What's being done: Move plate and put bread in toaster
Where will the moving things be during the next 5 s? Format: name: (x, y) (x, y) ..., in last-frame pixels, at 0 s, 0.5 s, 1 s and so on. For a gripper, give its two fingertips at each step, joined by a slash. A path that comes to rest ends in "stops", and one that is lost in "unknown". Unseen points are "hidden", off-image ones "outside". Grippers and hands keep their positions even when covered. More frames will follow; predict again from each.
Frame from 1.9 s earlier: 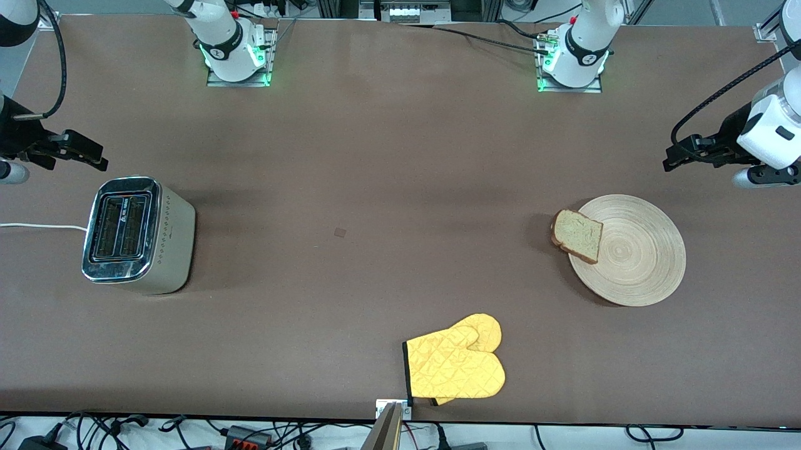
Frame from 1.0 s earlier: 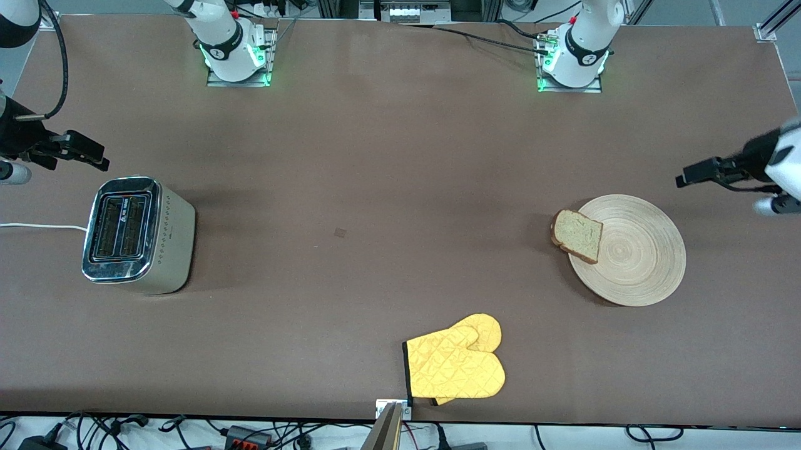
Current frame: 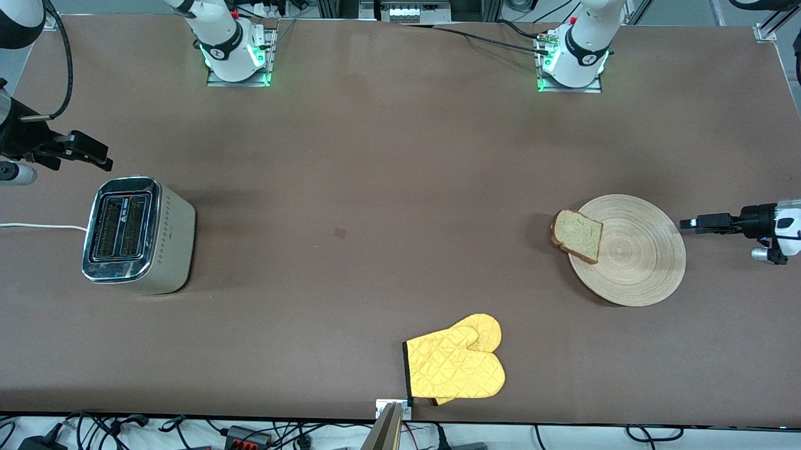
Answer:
round wooden plate: (627, 250) (627, 250) (623, 250) (610, 249) (594, 249) (543, 256) (491, 263) (444, 257) (405, 244) (392, 237) (394, 240)
slice of bread: (577, 235) (577, 235) (572, 236) (559, 235) (543, 235) (489, 244) (434, 254) (388, 250) (351, 238) (340, 230) (343, 234)
robot's left gripper: (680, 225)/(694, 230) (664, 230)/(673, 233) (663, 232)/(668, 233) (661, 230)/(661, 231) (644, 228)/(644, 228) (597, 242)/(597, 242) (540, 241)/(541, 241) (482, 232)/(483, 232) (451, 216)/(453, 216) (434, 209)/(436, 209) (438, 213)/(439, 213)
robot's right gripper: (61, 166)/(108, 167) (57, 162)/(105, 163) (59, 160)/(107, 161) (61, 158)/(109, 159) (62, 159)/(111, 159) (72, 161)/(119, 161) (164, 194)/(205, 187) (197, 217)/(236, 208) (215, 223)/(250, 219) (229, 221)/(262, 220) (259, 218)/(284, 224)

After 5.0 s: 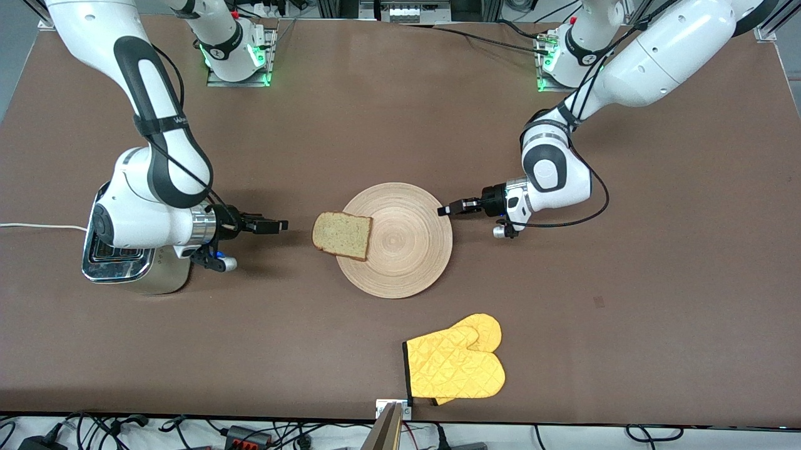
slice of bread: (343, 235) (342, 229) (343, 229) (343, 229) (342, 230) (340, 231) (317, 231) (231, 225) (151, 204) (125, 205) (114, 210)
robot's left gripper: (438, 213)/(439, 213) (432, 210)/(437, 211) (452, 225)/(464, 228) (517, 235)/(531, 247) (600, 235)/(624, 248) (663, 221)/(698, 236) (674, 209)/(718, 219) (661, 193)/(707, 195) (653, 180)/(703, 181) (659, 180)/(706, 180) (661, 184)/(708, 183)
robot's right gripper: (262, 218)/(286, 224) (279, 219)/(300, 227) (282, 219)/(303, 225) (302, 220)/(321, 225) (311, 221)/(330, 226) (324, 222)/(329, 224) (310, 227)/(313, 228) (220, 221)/(225, 221) (132, 194)/(138, 194) (85, 191)/(91, 191) (100, 206)/(105, 206)

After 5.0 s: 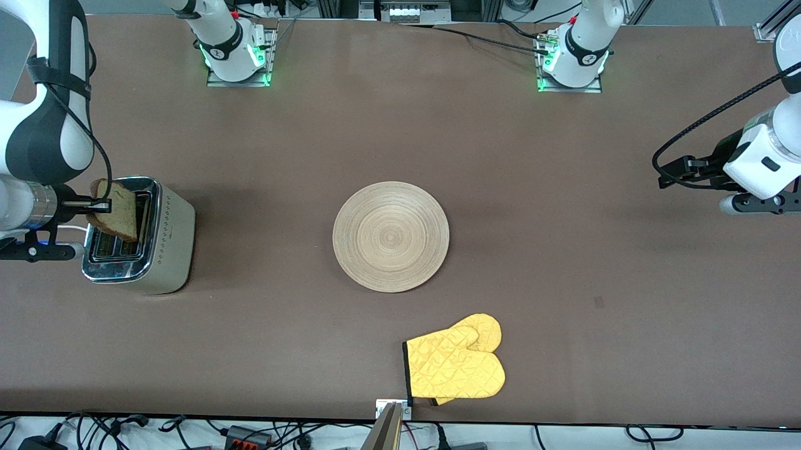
slice of bread: (114, 210) (113, 211) (115, 220) (116, 220) (123, 220) (130, 222) stops
robot's right gripper: (99, 206)/(105, 206) (97, 207)/(102, 208) (96, 212)/(102, 212) (97, 212)/(103, 213) (110, 213)/(114, 214) (113, 216)/(132, 217) (68, 210)/(113, 212) (69, 207)/(115, 211) (71, 202)/(116, 206) (33, 203)/(80, 207) (43, 184)/(90, 188)

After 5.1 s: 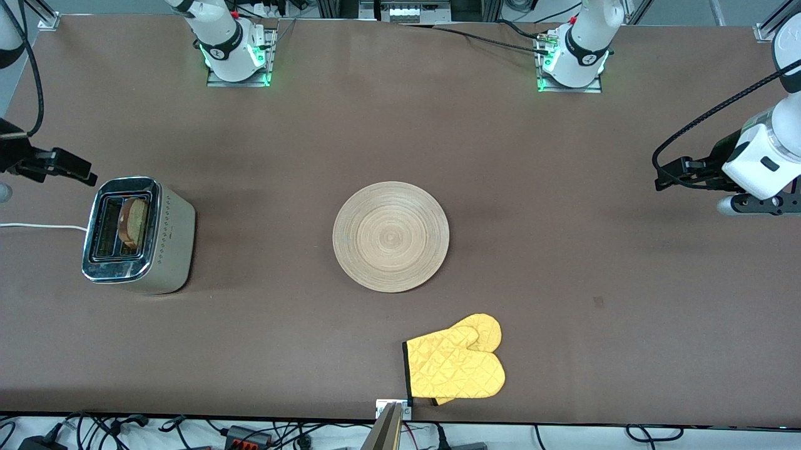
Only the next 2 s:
robot's right gripper: (46, 178)/(93, 181) (48, 161)/(94, 164) stops

